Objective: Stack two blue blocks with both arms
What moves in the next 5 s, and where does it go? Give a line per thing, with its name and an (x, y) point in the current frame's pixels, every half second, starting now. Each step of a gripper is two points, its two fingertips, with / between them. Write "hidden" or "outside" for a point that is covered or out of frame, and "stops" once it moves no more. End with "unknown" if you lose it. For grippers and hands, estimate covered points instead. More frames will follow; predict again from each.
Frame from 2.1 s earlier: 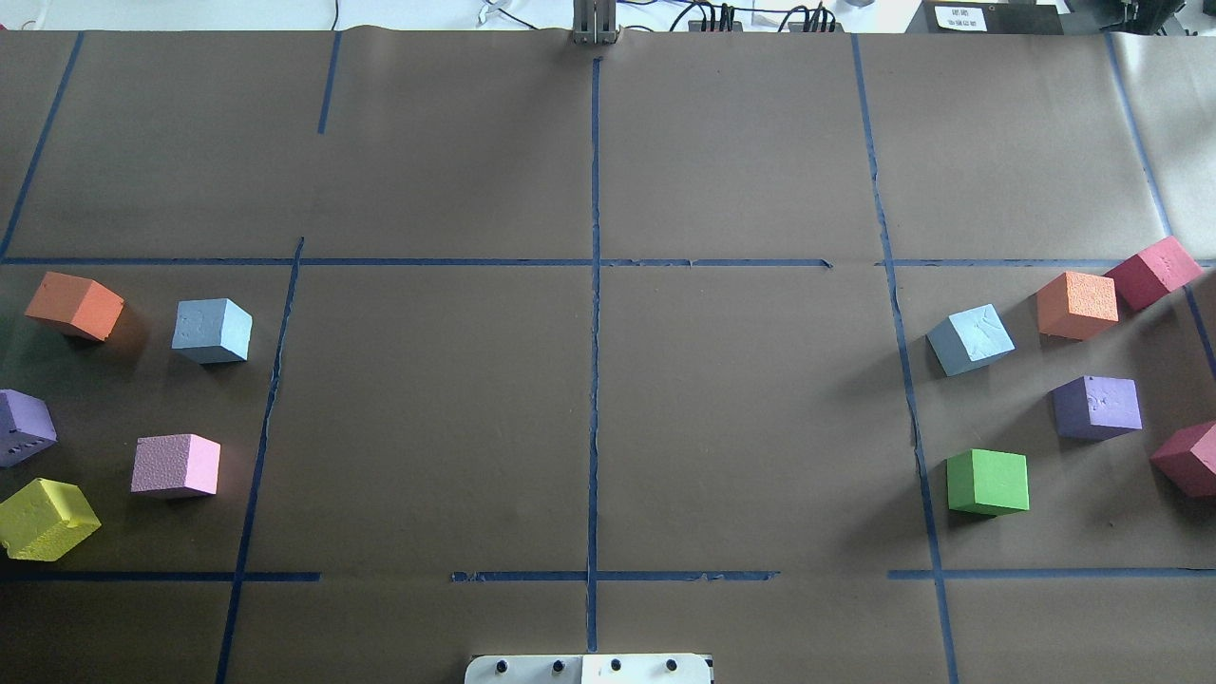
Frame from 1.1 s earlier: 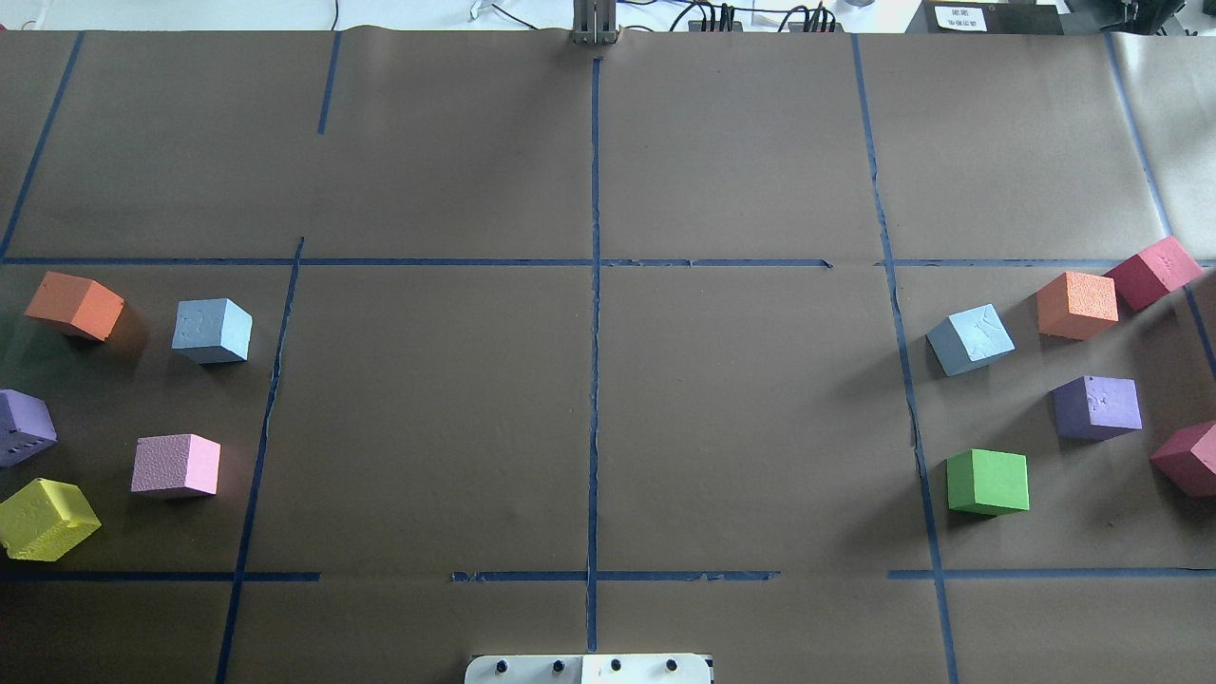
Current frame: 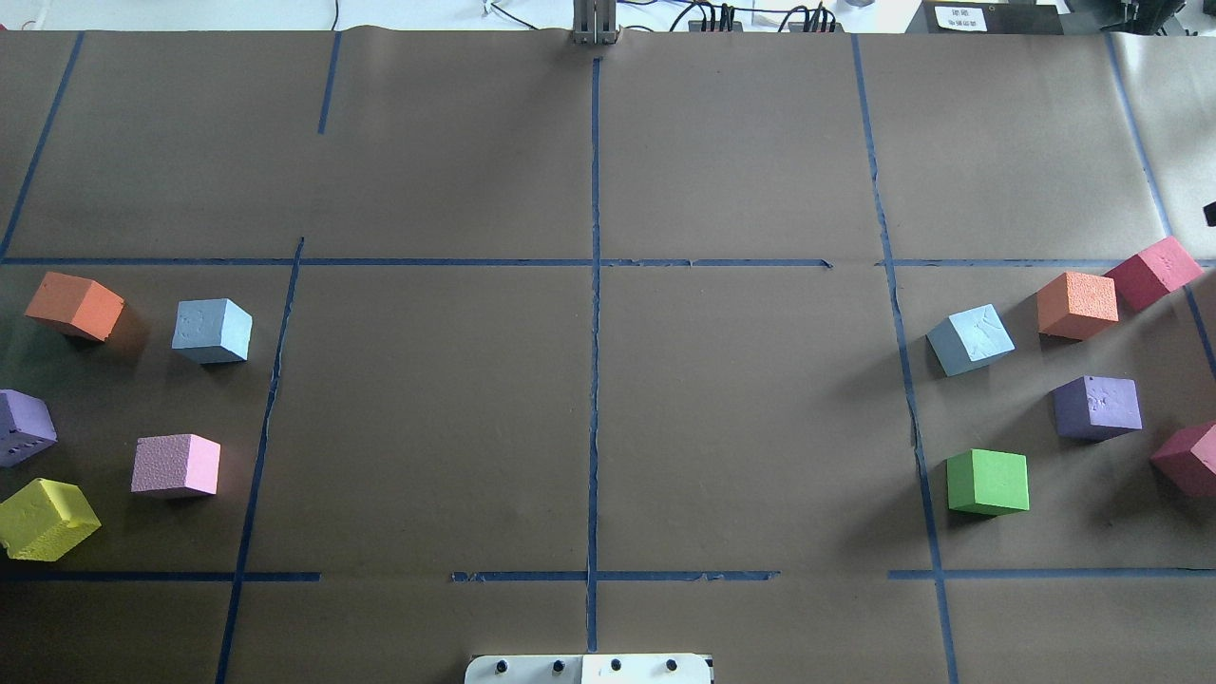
light blue block: (971, 340) (971, 340) (971, 340) (971, 340) (971, 340) (971, 340) (971, 339) (941, 310) (891, 271) (739, 275) (609, 299)
robot's right gripper: (1211, 216)/outside (1056, 259)/(1130, 260) (982, 309)/(1053, 302) (965, 327)/(1031, 313) (945, 328)/(1010, 314) (941, 344)/(1004, 330) (942, 349)/(993, 338) (936, 330)/(976, 322) (827, 264)/(871, 259) (644, 263)/(689, 263) (579, 303)/(621, 303)

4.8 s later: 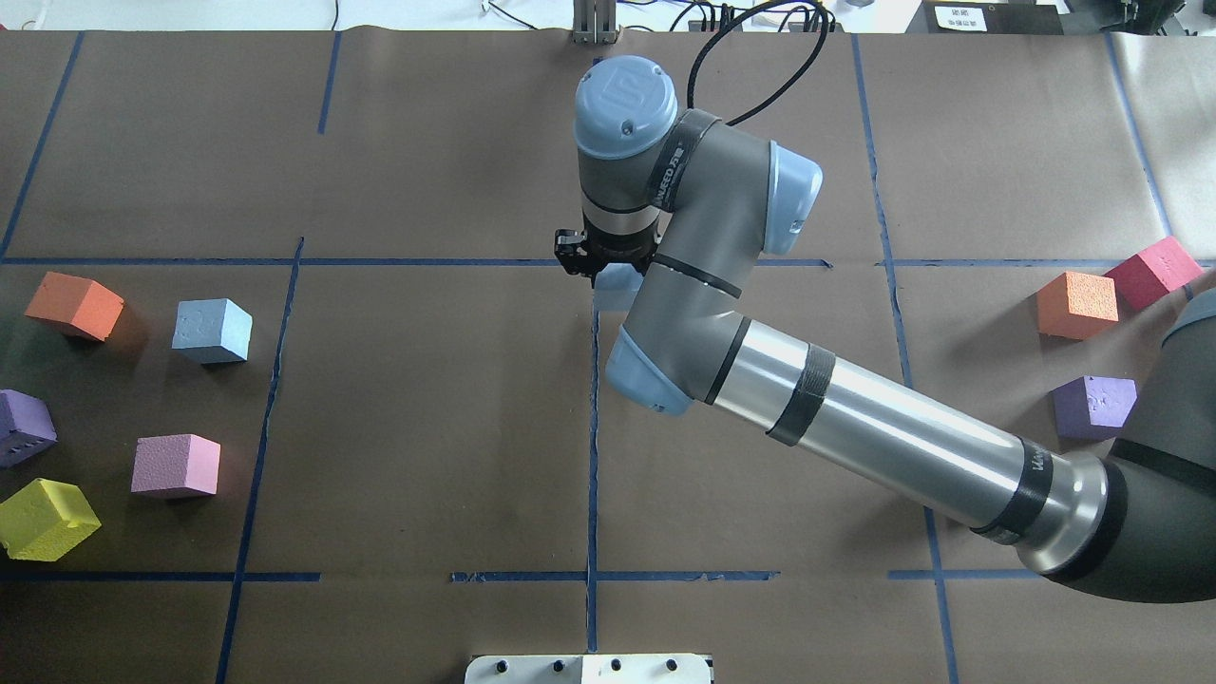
light blue block: (619, 287) (596, 313) (589, 327) stops
robot's left gripper: outside outside outside outside outside outside outside outside (62, 298)/(142, 298) (153, 316)/(225, 314) (171, 325)/(242, 324)
robot's right gripper: (598, 284)/(641, 285) (569, 321)/(611, 321) (571, 332)/(612, 334) (560, 331)/(625, 333) (551, 313)/(621, 316) (550, 270)/(634, 278) (690, 204)/(786, 208) (913, 165)/(1003, 153) (1067, 183)/(1150, 165) (1139, 215)/(1214, 197) (1149, 217)/outside

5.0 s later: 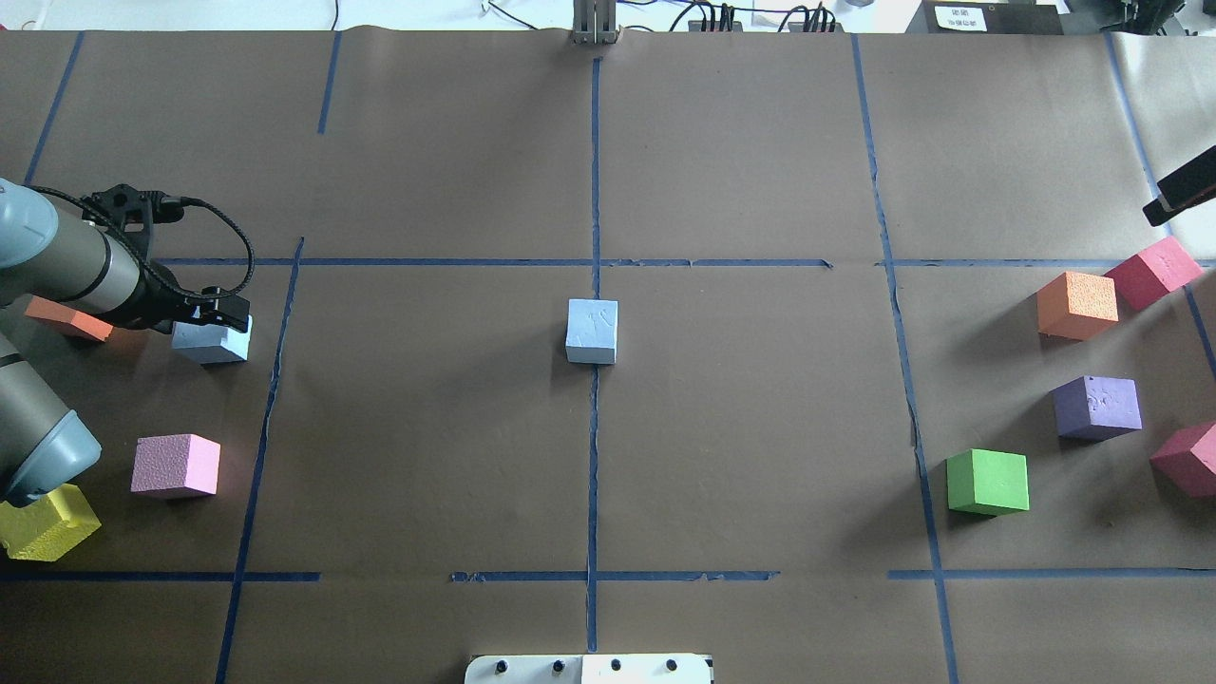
light blue block: (213, 331) (213, 331) (215, 330) (232, 324) (343, 287) (480, 292) (567, 297) (578, 304) (588, 311) stops
robot's left gripper: (173, 326)/(243, 325) (182, 336)/(248, 335) (194, 338)/(239, 338) (211, 331)/(252, 330) (315, 288)/(360, 288) (462, 266)/(506, 267) (557, 307)/(599, 310) (581, 315)/(621, 316) (574, 317)/(615, 318) (569, 317)/(610, 317) (544, 308)/(617, 310)
robot's right gripper: (1150, 217)/outside (1164, 219)/outside (1166, 219)/outside (1174, 226)/outside outside outside outside outside outside stops

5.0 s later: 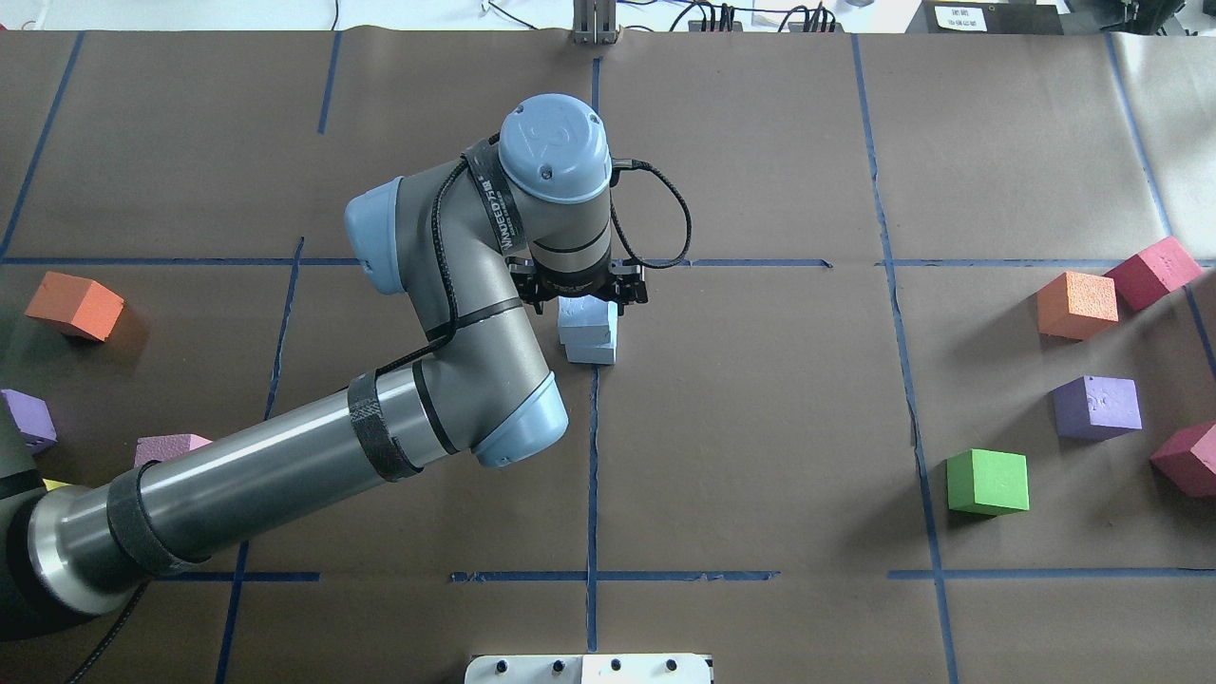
robot's left gripper: (544, 308)/(617, 309) (548, 302)/(625, 302) (488, 277)/(574, 275) (279, 232)/(368, 239) outside/(67, 198) outside outside outside outside stops

